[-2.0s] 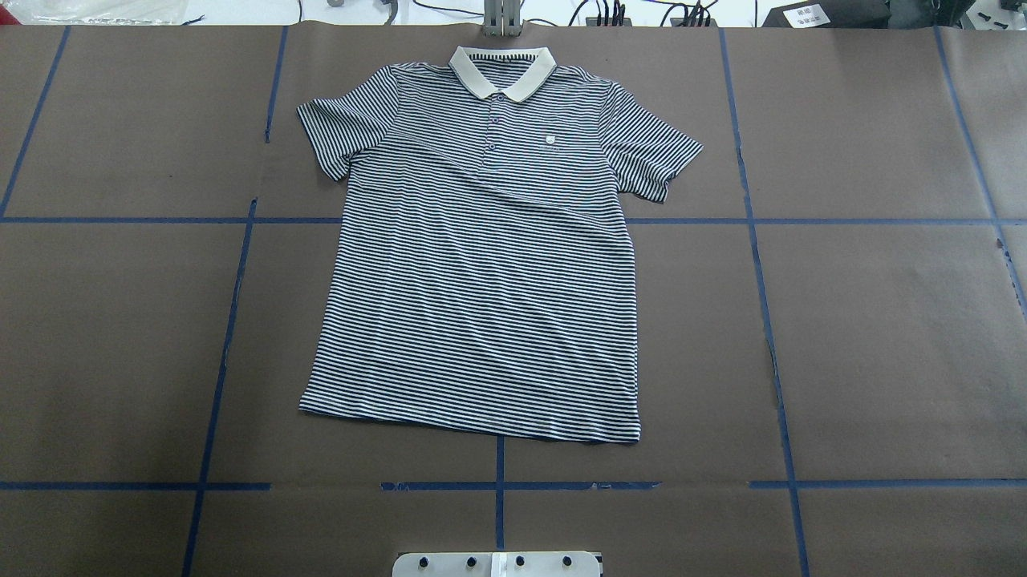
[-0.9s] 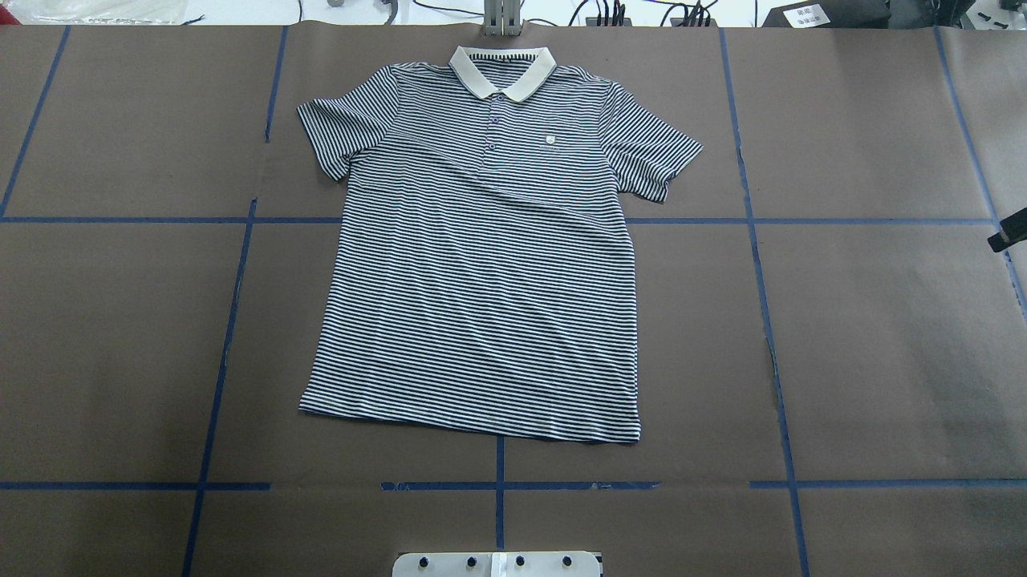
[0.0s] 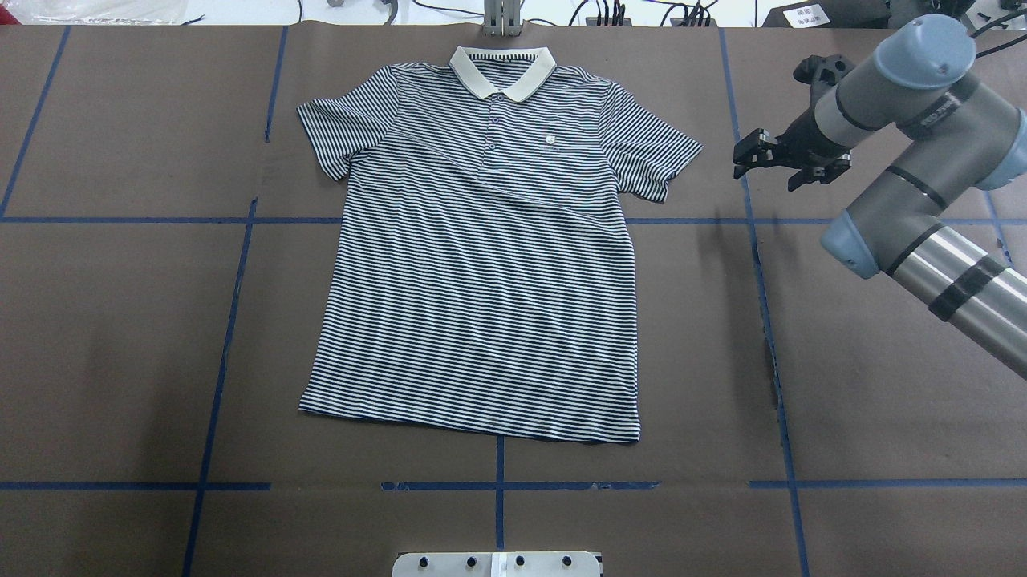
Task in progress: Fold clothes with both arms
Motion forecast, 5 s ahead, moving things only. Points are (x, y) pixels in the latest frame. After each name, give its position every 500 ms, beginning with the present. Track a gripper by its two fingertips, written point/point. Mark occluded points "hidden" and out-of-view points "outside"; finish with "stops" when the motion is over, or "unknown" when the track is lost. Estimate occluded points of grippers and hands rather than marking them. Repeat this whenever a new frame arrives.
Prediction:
robot's left gripper: outside outside outside outside outside outside outside outside outside outside/(31, 141) (163, 128)/(215, 127)
robot's right gripper: (735, 174)/(786, 185) (688, 142)/(731, 160) (678, 138)/(715, 153) (682, 143)/(708, 153) (685, 143)/(685, 143) (627, 138)/(627, 138) (584, 125)/(584, 125) (568, 109)/(569, 109) (555, 95)/(578, 107) (543, 79)/(592, 112) (591, 95)/(642, 131)

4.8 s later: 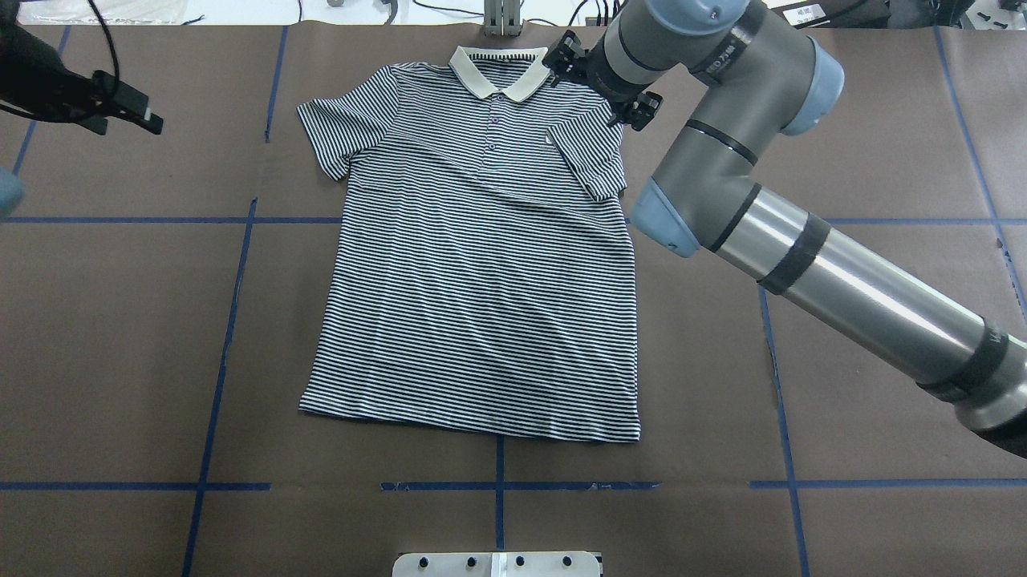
robot's left gripper: (110, 130)/(162, 130) (224, 114)/(271, 113) (269, 112)/(302, 113) (284, 115)/(310, 117) (294, 108)/(318, 110) (297, 107)/(318, 109) (317, 105)/(318, 105) (354, 92)/(355, 92) (404, 100)/(405, 100) (410, 95)/(411, 95) (422, 103)/(434, 101)
robot's right gripper: (561, 85)/(612, 121) (637, 114)/(689, 148) (655, 124)/(707, 158) (657, 124)/(709, 158) (657, 125)/(709, 158) (657, 125)/(709, 159) (656, 125)/(709, 159) (650, 128)/(703, 161) (646, 127)/(699, 160) stops

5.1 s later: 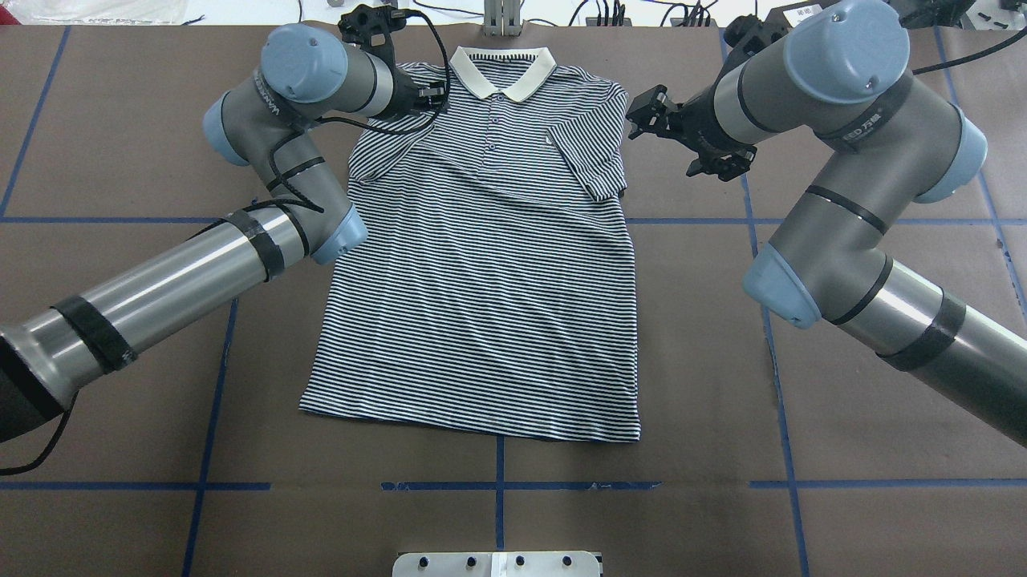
striped polo shirt: (485, 252) (485, 252) (485, 252) (485, 252) (485, 252) (486, 254) (487, 257) (494, 262) (502, 268) stops
robot's left gripper: (423, 112)/(442, 109) (404, 188)/(446, 178) (383, 225)/(424, 211) (378, 226)/(419, 209) (378, 226)/(419, 209) (378, 226)/(418, 209) (372, 225)/(413, 206) (319, 285)/(359, 266) (298, 386)/(342, 366) (317, 428)/(363, 411) (323, 431)/(364, 416)
robot's right gripper: (632, 137)/(685, 171) (575, 242)/(626, 280) (577, 374)/(623, 408) (600, 404)/(642, 434) (610, 416)/(646, 441) (626, 425)/(643, 437) (630, 432)/(632, 433) (659, 436)/(661, 437) (671, 441)/(673, 442) stops

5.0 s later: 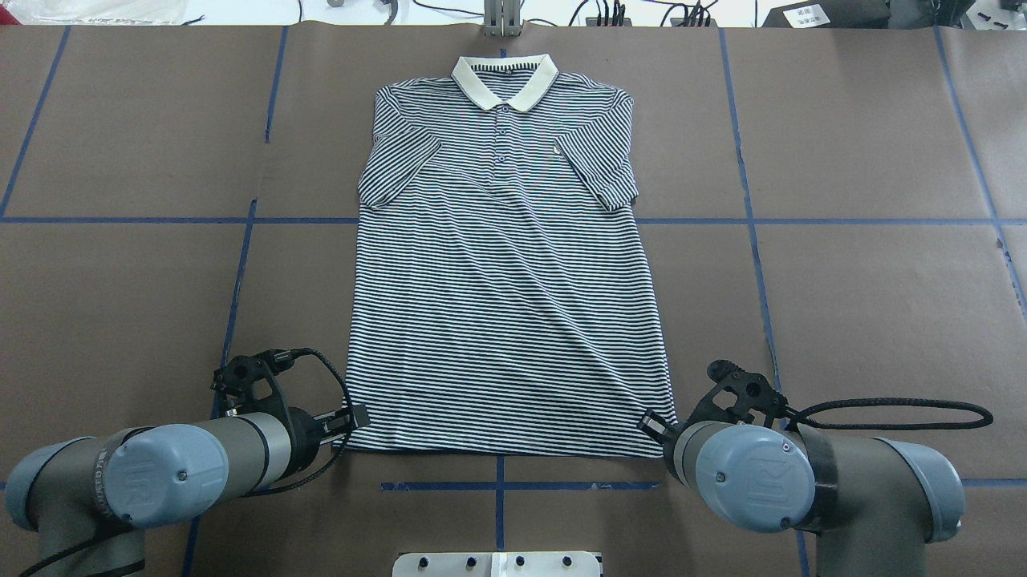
striped polo shirt: (502, 268) (502, 268) (502, 268) (505, 273) (509, 283) (516, 302) (515, 249) (515, 219) (513, 205) stops
robot's left gripper: (323, 431)/(364, 416) (328, 431)/(363, 419) (332, 431)/(361, 421) (352, 432)/(353, 431) (360, 448)/(361, 447) (363, 464)/(365, 463) (378, 312)/(379, 312) (363, 193)/(364, 193) (361, 151)/(362, 150) (352, 136)/(353, 136) (359, 134)/(360, 133)
robot's right gripper: (672, 441)/(673, 442) (671, 441)/(673, 442) (671, 442)/(672, 443) (670, 441)/(672, 442) (687, 463)/(688, 464) (692, 446)/(694, 447) (655, 299)/(657, 300) (656, 187)/(657, 188) (651, 150)/(653, 151) (648, 134)/(650, 135) (645, 135)/(647, 135)

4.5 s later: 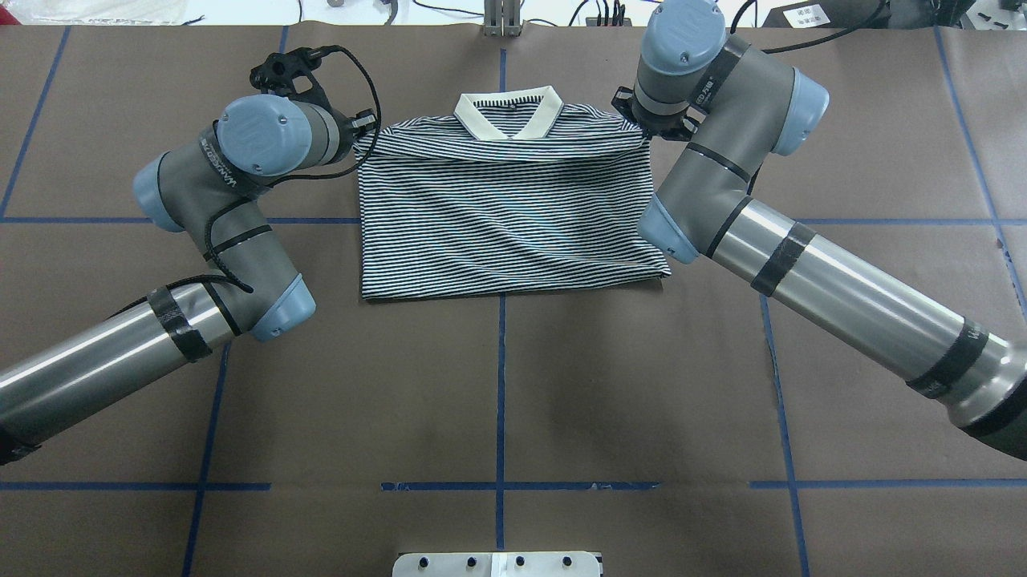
robot's left gripper: (353, 135)/(354, 135) (359, 134)/(360, 134) (360, 133)/(370, 129) (364, 125)/(378, 118) (369, 128)/(384, 119) stops
robot's right gripper: (648, 134)/(649, 134) (645, 135)/(647, 136) (631, 141)/(647, 148) (642, 165)/(668, 178) (649, 224)/(677, 246) (643, 251)/(671, 274) (653, 269)/(670, 283) (654, 319)/(654, 319) (654, 330)/(656, 332) (633, 265)/(653, 289) (640, 257)/(664, 285)

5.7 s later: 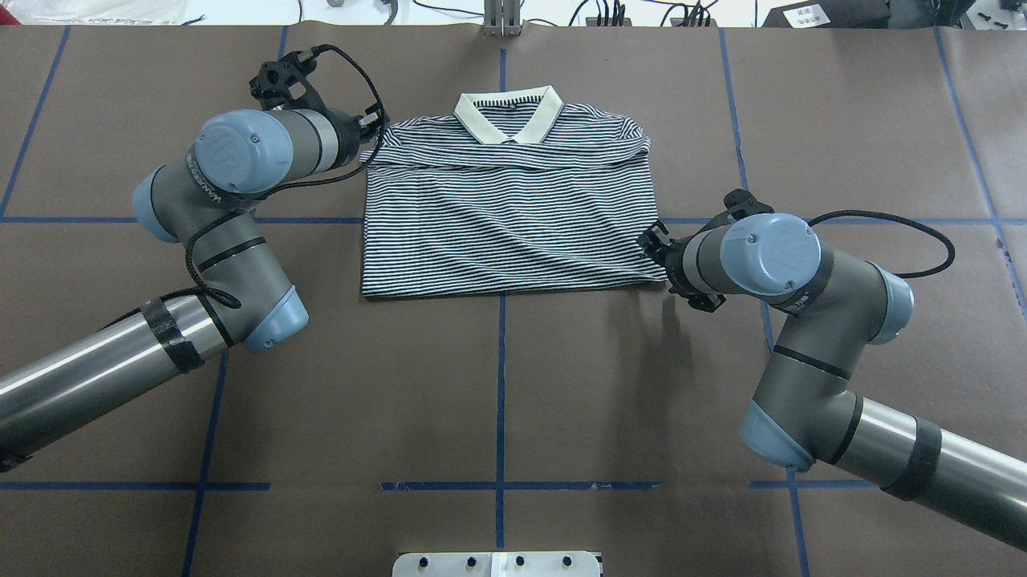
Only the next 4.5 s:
striped polo shirt: (510, 199) (510, 199) (510, 199) (512, 203) (561, 285) (607, 363) (610, 370) (612, 377) stops
robot's left gripper: (367, 136)/(382, 126) (367, 136)/(382, 126) (367, 136)/(382, 126) (368, 135)/(383, 126) (380, 155)/(395, 145) (383, 197)/(398, 186) (407, 293)/(426, 279) (407, 367)/(434, 351) stops
robot's right gripper: (646, 255)/(672, 286) (652, 259)/(678, 289) (662, 274)/(665, 278) (661, 280)/(662, 281) (704, 403)/(705, 404) (710, 541)/(713, 544) (702, 505)/(748, 538) (712, 358)/(762, 409) (731, 320)/(778, 371) (736, 318)/(783, 369)

